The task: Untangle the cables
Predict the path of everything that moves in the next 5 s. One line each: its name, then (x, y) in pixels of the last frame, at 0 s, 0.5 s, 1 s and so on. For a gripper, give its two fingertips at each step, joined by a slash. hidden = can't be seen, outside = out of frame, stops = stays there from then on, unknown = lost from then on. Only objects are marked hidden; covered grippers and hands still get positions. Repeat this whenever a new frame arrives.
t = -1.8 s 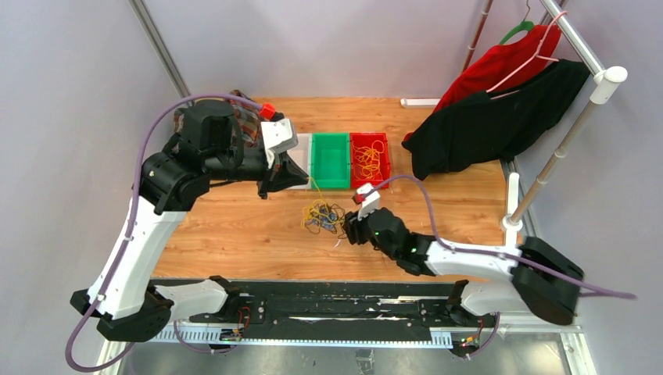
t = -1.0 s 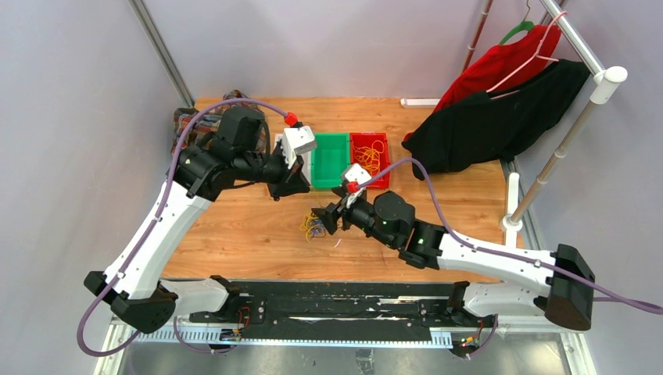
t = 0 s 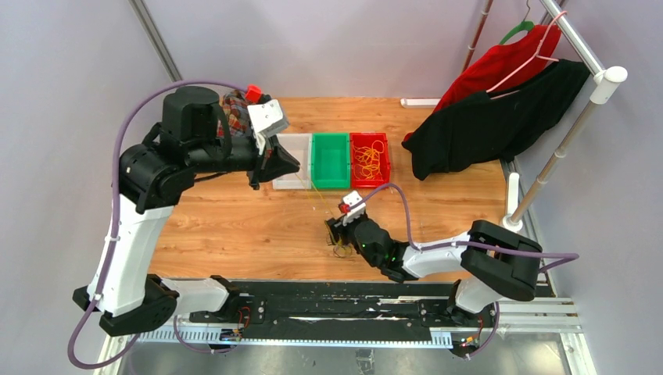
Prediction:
yellow cable: (327, 214) (319, 199) (311, 183) (305, 216) (304, 237) (303, 234) (303, 222) (305, 204) (272, 169) (261, 154) (265, 154)
blue cable: (340, 237) (340, 236) (341, 235) (337, 247) (339, 257) (332, 255) (338, 252) (352, 248) (368, 245) stops
dark brown cable: (338, 236) (336, 233) (335, 231) (331, 232) (327, 244) (324, 244) (329, 240) (342, 233) (351, 235) stops
dark brown cable: (339, 239) (338, 238) (338, 237) (333, 235) (329, 247) (326, 247) (331, 243) (345, 237) (354, 242) (351, 238) (349, 240)
robot's left gripper: (301, 167)/(301, 167) (291, 123)/(291, 123) (260, 89)/(260, 89) (284, 163)/(284, 163) (269, 186)/(269, 186) (263, 169)/(263, 169) (264, 173)/(264, 173) (232, 133)/(232, 133) (182, 67)/(182, 67) (187, 68)/(187, 68) (236, 94)/(236, 94)
robot's right gripper: (325, 220)/(342, 210) (330, 224)/(347, 212) (323, 221)/(343, 210) (321, 208)/(340, 198) (335, 218)/(344, 214) (324, 231)/(342, 218) (330, 252)/(340, 242) (355, 243)/(356, 243) (375, 245)/(376, 244) (372, 242)/(381, 240) (325, 219)/(344, 203)

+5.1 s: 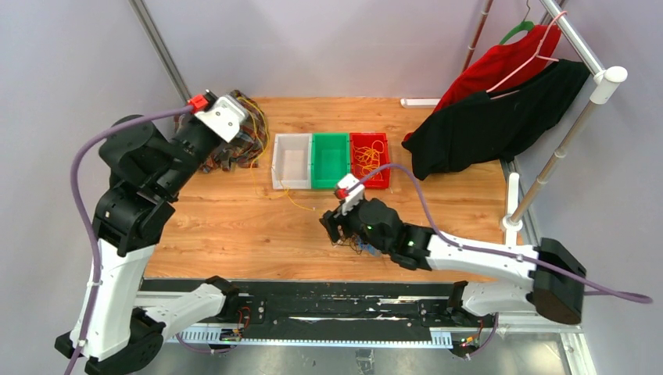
yellow cable: (266, 154) (286, 213) (294, 216) (295, 219) (292, 217) (289, 203) (292, 172) (287, 159) (282, 146) (292, 146) (324, 150)
blue cable: (367, 246) (364, 242) (364, 242) (364, 242) (354, 242) (333, 243) (322, 246) stops
dark brown cable: (346, 237) (344, 238) (343, 238) (341, 240) (331, 241) (309, 241) (299, 239) stops
dark brown cable: (349, 240) (347, 240) (346, 239) (344, 241) (334, 242) (312, 242) (304, 240) stops
robot's left gripper: (238, 99)/(238, 99) (249, 172)/(255, 179) (281, 195)/(289, 217) (295, 206)/(298, 220) (294, 200)/(294, 200) (291, 168)/(291, 168) (264, 115)/(264, 115) (241, 63)/(241, 63) (249, 70)/(249, 70) (256, 83)/(256, 83) (320, 96)/(320, 96)
robot's right gripper: (321, 219)/(339, 203) (316, 219)/(316, 218) (305, 210)/(306, 210) (298, 214)/(298, 214) (298, 215)/(300, 211) (313, 217)/(318, 213) (323, 232)/(328, 229) (321, 225)/(337, 213) (283, 191)/(300, 173) (300, 176)/(300, 176) (367, 128)/(367, 128)

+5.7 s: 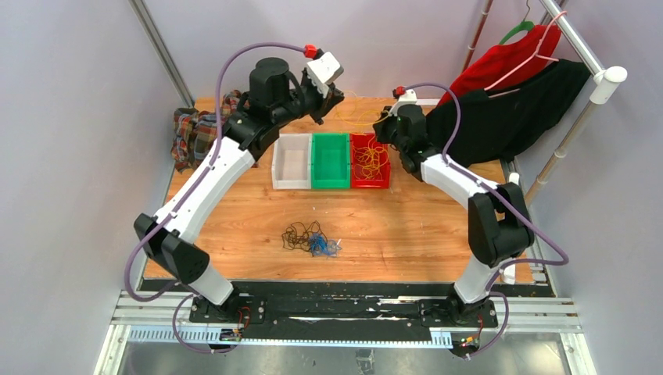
robot's left gripper: (344, 96)/(344, 96) (346, 104)/(346, 104) (382, 98)/(382, 98) (389, 119)/(389, 119) (372, 133)/(372, 133) (373, 146)/(373, 146) (370, 161)/(370, 161) (374, 144)/(382, 166) (375, 132)/(381, 148) (374, 148)/(375, 150) (373, 153)/(374, 154)
robot's right gripper: (374, 125)/(374, 125) (381, 143)/(389, 144) (394, 151)/(404, 152) (408, 163)/(416, 164) (415, 167)/(423, 169) (420, 172)/(426, 173) (423, 173)/(429, 175) (425, 170)/(432, 171) (425, 170)/(431, 172) (421, 174)/(427, 175) (420, 175)/(425, 176)

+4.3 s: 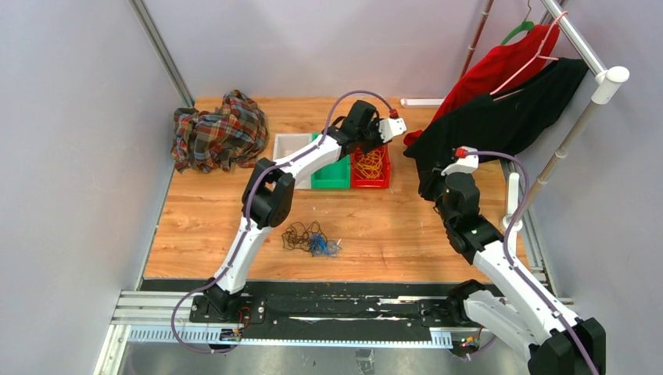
robot's left gripper: (376, 139)/(379, 145) (374, 152)/(374, 153) (375, 130)/(381, 147) (372, 159)/(372, 173) (370, 157)/(373, 167) (349, 147)/(354, 176) (286, 203)/(296, 219) (281, 220)/(291, 228) (287, 227)/(287, 228) (288, 220)/(294, 227) (292, 219)/(297, 225)
robot's right gripper: (422, 173)/(428, 174) (421, 174)/(426, 175) (419, 172)/(428, 173) (416, 175)/(423, 176) (413, 176)/(419, 177) (404, 176)/(420, 178) (377, 194)/(392, 192) (365, 204)/(379, 201) (364, 201)/(377, 198) stops

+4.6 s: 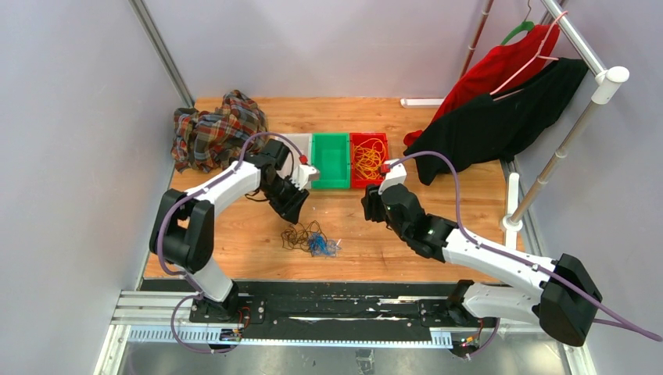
blue cable: (324, 247) (321, 237) (318, 228) (318, 223) (322, 234) (327, 246) stops
dark brown cable: (299, 236) (300, 223) (300, 210) (300, 194) (299, 175) (298, 156) (291, 152) (292, 157) (294, 154) (294, 153) (296, 160)
dark brown cable: (305, 238) (305, 230) (305, 222) (307, 219) (310, 232) (313, 246) stops
robot's left gripper: (292, 215)/(297, 222) (293, 220)/(297, 227) (294, 210)/(294, 210) (306, 190)/(306, 190) (312, 186)/(312, 186) (311, 142)/(311, 142) (291, 128)/(291, 128) (289, 137)/(289, 137) (286, 131)/(286, 131) (286, 127)/(286, 127) (277, 143)/(292, 159)
robot's right gripper: (362, 200)/(375, 197) (363, 199)/(374, 196) (362, 197)/(373, 194) (321, 199)/(340, 188) (312, 195)/(322, 189) (316, 211)/(325, 206) (329, 216)/(347, 207) (336, 212)/(355, 204) (342, 208)/(360, 201) stops

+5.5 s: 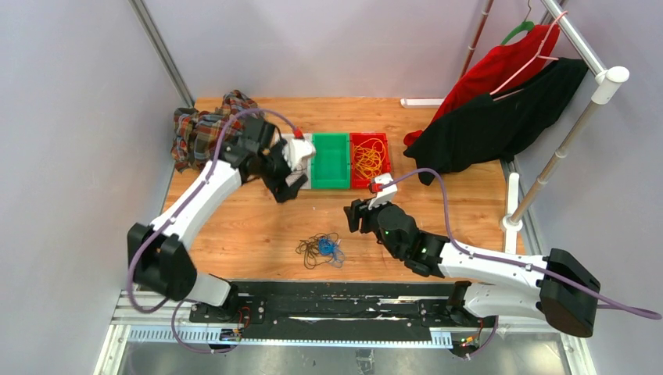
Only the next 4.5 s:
blue cable: (328, 250) (328, 250) (328, 249) (323, 244) (318, 228) (318, 221) (325, 226) (315, 228) (286, 227) (311, 225)
dark brown cable: (314, 251) (314, 251) (314, 250) (310, 243) (305, 228) (304, 222) (312, 223) (309, 219) (291, 215) (312, 211)
robot's left gripper: (284, 174)/(297, 198) (300, 225)/(297, 249) (307, 238)/(306, 242) (310, 224)/(310, 224) (312, 198)/(312, 198) (311, 198)/(311, 198) (314, 200)/(314, 200) (317, 183)/(317, 183) (312, 144)/(312, 144) (315, 149)/(315, 149)
robot's right gripper: (345, 207)/(363, 200) (347, 206)/(363, 200) (349, 206)/(363, 201) (348, 206)/(366, 199) (332, 214)/(351, 202) (312, 206)/(332, 193) (309, 196)/(326, 187) (329, 211)/(340, 206) (344, 226)/(358, 220) (315, 192)/(335, 179)

